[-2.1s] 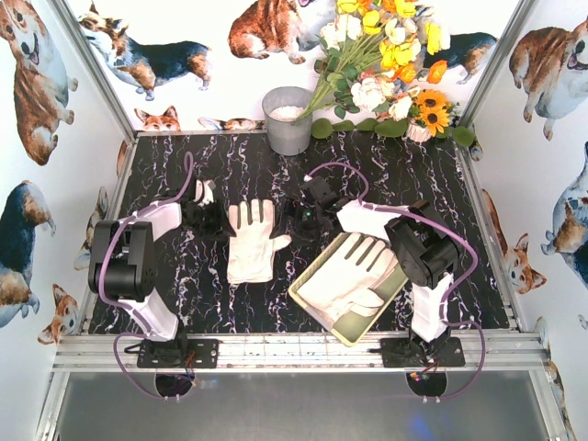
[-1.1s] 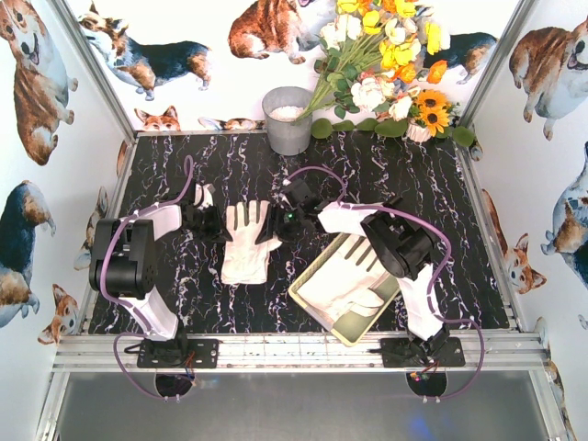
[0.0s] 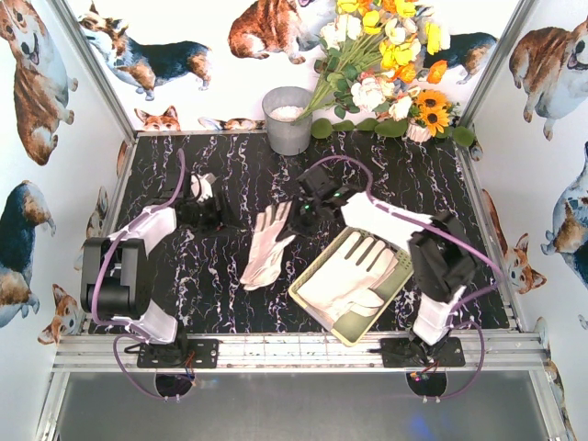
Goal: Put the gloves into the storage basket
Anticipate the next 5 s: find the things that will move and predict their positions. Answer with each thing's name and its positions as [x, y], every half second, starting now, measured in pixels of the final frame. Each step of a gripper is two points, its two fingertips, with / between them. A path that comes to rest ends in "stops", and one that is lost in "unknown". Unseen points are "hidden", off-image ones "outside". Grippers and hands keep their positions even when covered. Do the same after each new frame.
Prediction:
white glove: [267, 246] [294, 238] [337, 249] [343, 257] [340, 263] [337, 266] [337, 270] [339, 273] [343, 278] stops
robot's left gripper: [233, 233]/[245, 227] [246, 228]/[257, 223] [245, 225]/[257, 221] [243, 222]/[256, 218] [242, 220]/[255, 217] [242, 220]/[255, 216] [242, 220]/[255, 216] [263, 217]/[274, 217] [309, 244]/[314, 247] [329, 263]/[332, 265] [333, 264]/[337, 266]
robot's right gripper: [279, 239]/[280, 240] [307, 228]/[308, 229] [351, 243]/[352, 243] [359, 254]/[359, 255] [352, 252]/[353, 253] [344, 255]/[345, 256] [349, 271]/[350, 271] [358, 283]/[358, 284] [366, 289]/[366, 289] stops

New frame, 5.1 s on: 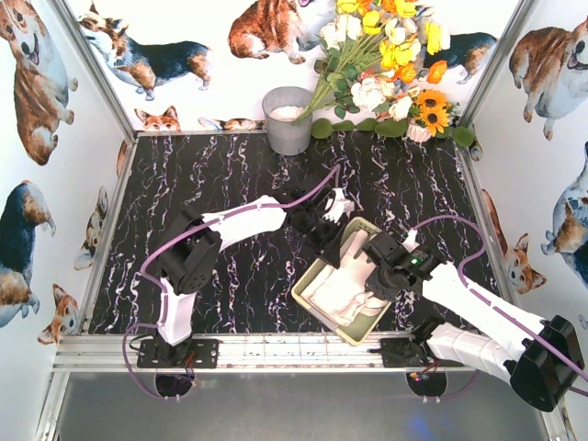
white glove: [346, 279] [346, 279] [346, 279] [346, 277] [345, 275] [340, 266] [336, 259] [333, 255] [330, 252] [328, 253] [327, 255]
white glove: [350, 277] [350, 277] [349, 277] [348, 276] [346, 276] [342, 272] [338, 268] [335, 266] [334, 265] [331, 262] [330, 261]
pale yellow storage basket: [356, 279] [355, 279] [354, 278] [353, 278] [351, 277] [348, 273] [344, 270] [342, 268] [340, 267] [337, 264] [335, 263]
robot's left gripper: [334, 264]/[339, 267] [339, 264]/[345, 266] [343, 266]/[350, 270] [337, 265]/[346, 271] [341, 270]/[341, 270] [337, 259]/[337, 259] [328, 251]/[328, 251] [328, 250]/[328, 250] [325, 244]/[325, 244] [323, 247]/[323, 247] [316, 240]/[324, 244]
robot's right gripper: [369, 291]/[370, 291] [369, 290]/[370, 291] [369, 290]/[369, 290] [365, 286]/[366, 286] [365, 286]/[365, 287] [360, 283]/[361, 283] [350, 275]/[351, 276] [350, 274]/[351, 275] [347, 269]/[347, 270] [344, 272]/[345, 272] [344, 274]/[345, 274]

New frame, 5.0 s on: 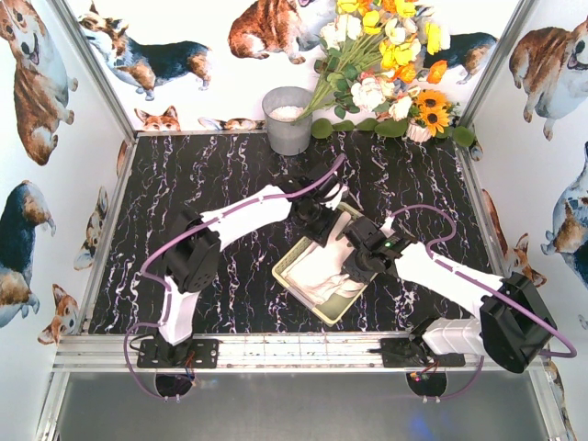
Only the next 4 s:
robot's left gripper: [316, 240]/[324, 244] [332, 248]/[333, 248] [325, 255]/[326, 256] [325, 254]/[326, 255] [325, 253]/[326, 254] [322, 244]/[328, 247] [249, 186]/[277, 190] [156, 212]/[184, 201] [168, 220]/[197, 216]
robot's right gripper: [344, 274]/[345, 274] [344, 274]/[345, 274] [351, 271]/[364, 280] [349, 266]/[352, 267] [348, 276]/[349, 277] [346, 271]/[351, 274] [373, 211]/[400, 222] [414, 220]/[445, 231] [390, 221]/[420, 222]

